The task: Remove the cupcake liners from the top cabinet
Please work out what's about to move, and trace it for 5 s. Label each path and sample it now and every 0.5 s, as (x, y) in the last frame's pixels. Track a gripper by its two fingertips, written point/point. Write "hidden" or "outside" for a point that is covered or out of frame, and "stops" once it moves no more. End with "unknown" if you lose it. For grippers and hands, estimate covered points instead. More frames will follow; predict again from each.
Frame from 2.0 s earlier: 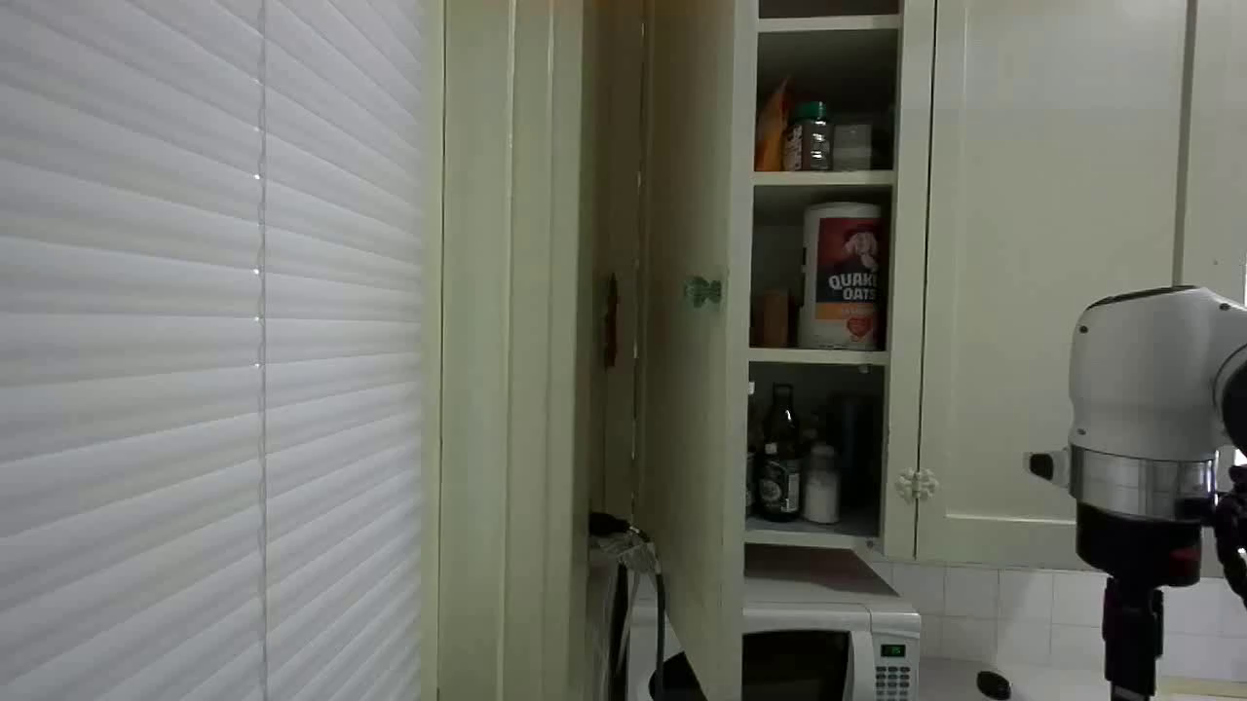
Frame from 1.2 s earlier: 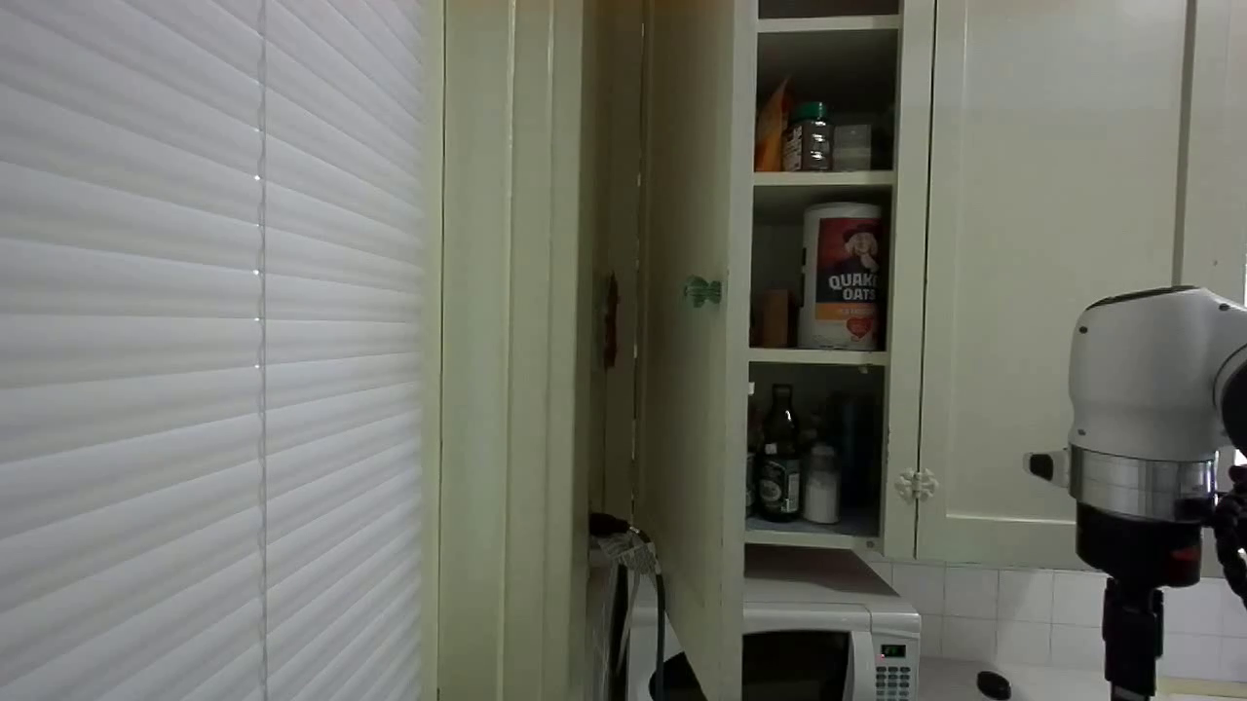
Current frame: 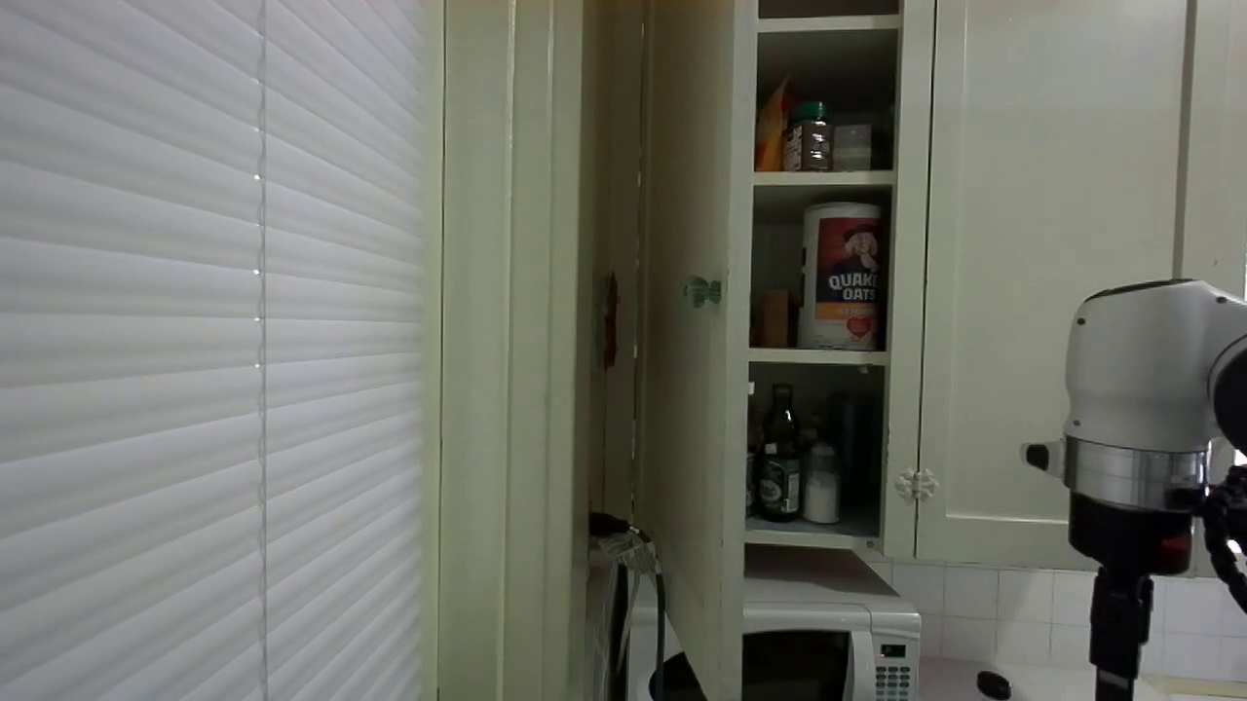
gripper: (1121, 659)/outside (1019, 537)/(986, 560) (917, 426)/(865, 427) (866, 352)/(810, 340) (850, 329)/(796, 308) (851, 326)/(797, 306) (818, 307)/(769, 282) (791, 283)/(750, 253) (760, 274)/(726, 240) (748, 268)/(716, 232) (741, 279)/(714, 248)

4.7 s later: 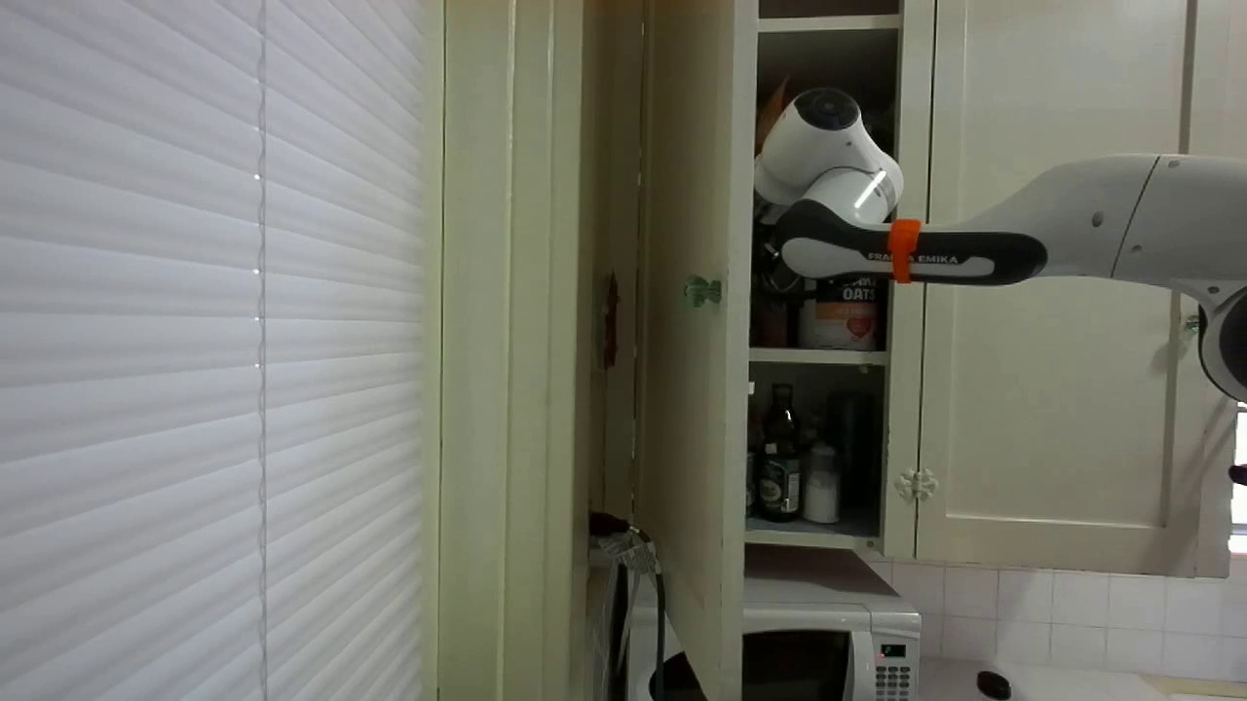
white paper cupcake liners: hidden hidden hidden hidden hidden hidden hidden (741, 212) (769, 246) (815, 323) (862, 406)
gripper: (745, 275)/(714, 239) (739, 277)/(719, 255) (747, 265)/(727, 242) (748, 263)/(735, 248) (742, 258)/(741, 256) (743, 246)/(743, 245) (760, 215)/(760, 215) (765, 204)/(765, 204) (801, 241)/(801, 241) (847, 303)/(846, 302) (908, 403)/(907, 403)

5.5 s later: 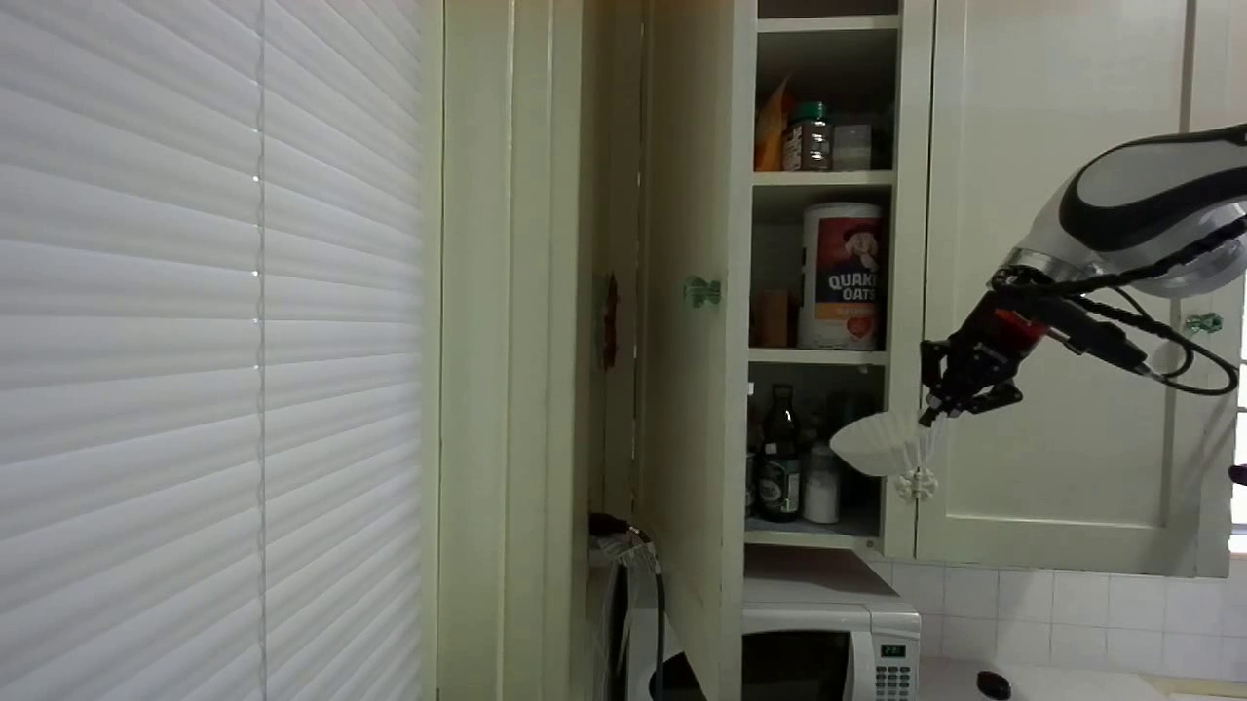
white paper cupcake liners: (881, 444) (884, 494) (884, 567) (885, 608) (880, 608) (885, 659) hidden hidden hidden hidden hidden
gripper: (927, 430)/(926, 430) (929, 487)/(928, 486) (921, 553)/(920, 553) (927, 588)/(926, 588) (926, 587)/(925, 586) (925, 644)/(925, 644) outside outside outside outside outside

